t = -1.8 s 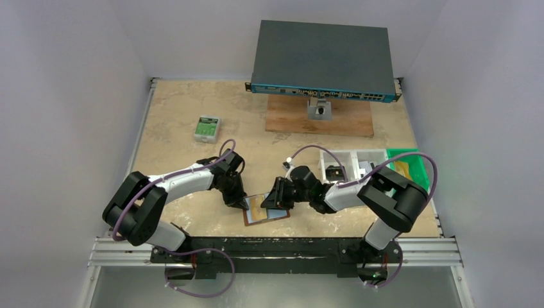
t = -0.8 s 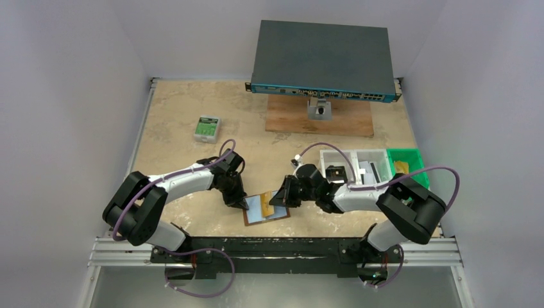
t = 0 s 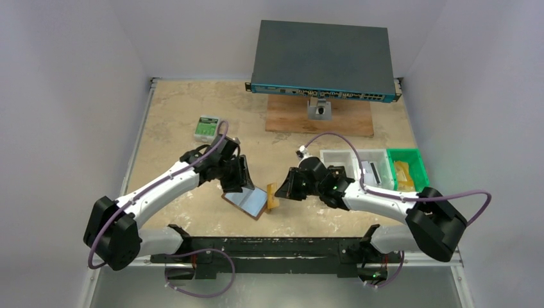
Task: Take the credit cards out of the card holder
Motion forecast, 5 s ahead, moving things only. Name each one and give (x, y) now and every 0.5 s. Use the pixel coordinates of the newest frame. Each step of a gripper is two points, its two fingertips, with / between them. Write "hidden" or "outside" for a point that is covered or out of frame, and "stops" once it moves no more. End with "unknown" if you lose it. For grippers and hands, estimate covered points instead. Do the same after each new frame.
brown leather card holder: (246, 200) (247, 199) (247, 199) (247, 199) (247, 199) (248, 199) (248, 198) (248, 198) (248, 198) (249, 198) (258, 201)
gold credit card: (272, 197) (292, 185) hidden hidden hidden hidden hidden hidden (403, 171) stops
robot's left gripper: (244, 190)/(253, 187) (240, 191)/(250, 189) (241, 192)/(251, 190) (241, 195)/(251, 193) (240, 195)/(250, 194) (239, 195)/(249, 194) (234, 194)/(245, 192) (229, 198)/(241, 195) (226, 194)/(237, 191) (232, 196)/(236, 195) (245, 202)/(245, 202)
robot's right gripper: (276, 194)/(276, 194) (295, 183)/(295, 183) (363, 159)/(363, 159) (407, 163)/(407, 163) (409, 164)/(409, 164) (399, 163)/(407, 170) (391, 152)/(408, 168) (346, 145)/(368, 157) (306, 168)/(327, 174) (284, 183)/(306, 186) (272, 188)/(293, 189)

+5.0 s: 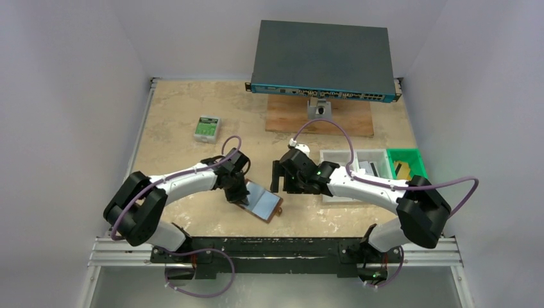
robot's left gripper: (248, 203)/(248, 203) (252, 209)/(252, 209) (239, 201)/(240, 201) (247, 202)/(249, 201) (252, 205)/(254, 205) (253, 205)/(254, 205) (253, 206)/(255, 206) (239, 202)/(241, 201) (234, 204)/(235, 204) (244, 208)/(244, 208) (252, 205)/(252, 205)
robot's right gripper: (272, 187)/(293, 189) (270, 190)/(287, 191) (265, 201)/(282, 200) (264, 203)/(279, 202) (261, 202)/(276, 201) (268, 198)/(285, 197) (286, 211)/(303, 211) (292, 212)/(292, 212) (291, 210)/(291, 210) (287, 206)/(287, 206) (283, 204)/(283, 204)

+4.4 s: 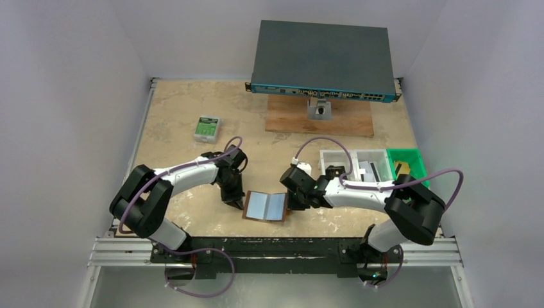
brown leather card holder: (265, 207) (267, 205) (267, 203) (256, 203) (252, 203) (252, 202) (260, 202) stops
robot's left gripper: (243, 208)/(243, 208) (250, 205)/(251, 204) (262, 201)/(262, 201) (269, 202)/(269, 202) (224, 190)/(226, 188) (230, 204)/(231, 204) (246, 203)/(247, 203) (254, 205)/(255, 205) stops
robot's right gripper: (288, 207)/(288, 207) (284, 204)/(284, 204) (277, 202)/(277, 202) (276, 203)/(276, 203) (276, 203)/(276, 203) (276, 203)/(276, 203) (276, 203)/(276, 203) (276, 202)/(276, 202) (276, 203)/(278, 203) (272, 201)/(275, 201) (274, 206)/(275, 207)

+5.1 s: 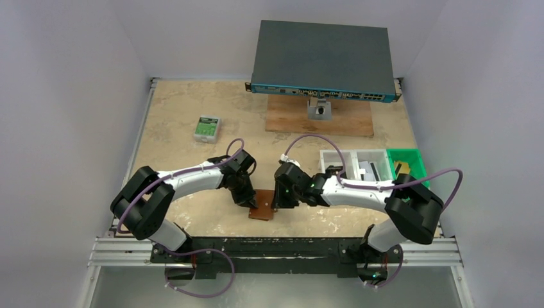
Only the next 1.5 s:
robot's left gripper: (256, 206)/(256, 206) (256, 206)/(257, 206) (237, 180)/(256, 176) (209, 171)/(235, 168)
robot's right gripper: (272, 206)/(273, 206) (265, 206)/(265, 206) (264, 204)/(264, 204) (239, 166)/(256, 165)

